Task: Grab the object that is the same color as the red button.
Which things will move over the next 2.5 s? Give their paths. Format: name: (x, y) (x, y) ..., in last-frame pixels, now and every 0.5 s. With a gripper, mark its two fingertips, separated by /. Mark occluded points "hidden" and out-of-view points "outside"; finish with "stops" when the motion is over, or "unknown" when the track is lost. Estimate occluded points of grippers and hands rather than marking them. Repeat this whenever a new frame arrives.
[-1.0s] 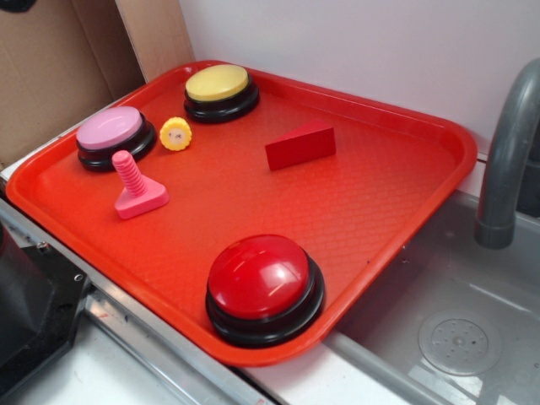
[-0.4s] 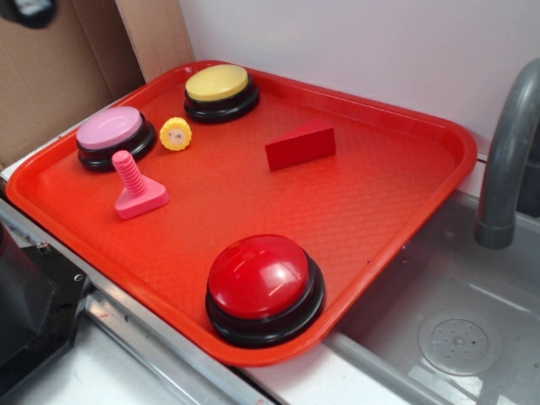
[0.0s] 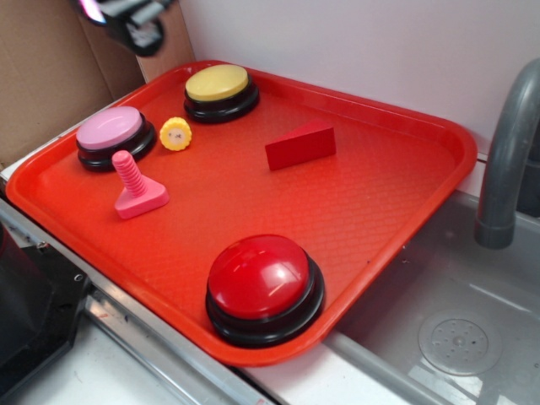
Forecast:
red triangular block: (302, 145) (302, 145) (302, 145) (298, 146) (279, 146) (216, 74)
robot's right gripper: (118, 26)/(156, 47) (235, 84)/(274, 106) (279, 134)/(316, 156) (299, 143)/(322, 157) (280, 140)/(301, 153) (202, 74)/(224, 83)

